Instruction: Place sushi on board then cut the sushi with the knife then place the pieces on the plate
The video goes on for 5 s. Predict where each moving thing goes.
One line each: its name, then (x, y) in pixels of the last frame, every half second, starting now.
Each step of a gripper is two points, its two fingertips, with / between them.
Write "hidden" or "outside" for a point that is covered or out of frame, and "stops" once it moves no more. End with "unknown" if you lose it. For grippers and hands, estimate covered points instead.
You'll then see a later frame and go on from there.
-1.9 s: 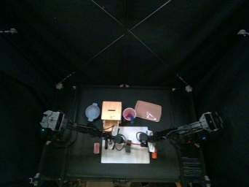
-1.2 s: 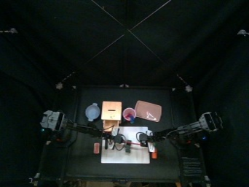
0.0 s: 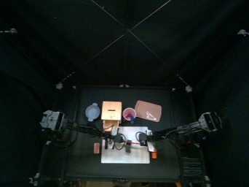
red plastic knife: (131, 143) (131, 143) (130, 143) (130, 144) (130, 145) (130, 146) (129, 148) stops
left gripper: (124, 141)/(123, 143) (124, 141)/(123, 143) (124, 142)/(123, 144) (124, 142)/(123, 144) (123, 144)/(123, 146) (123, 145)/(122, 147) (122, 147)/(121, 148) stops
right gripper: (140, 143)/(140, 145) (139, 143)/(140, 145) (139, 143)/(139, 145) (138, 144)/(139, 146) (138, 144)/(139, 146) (139, 146)/(139, 148) stops

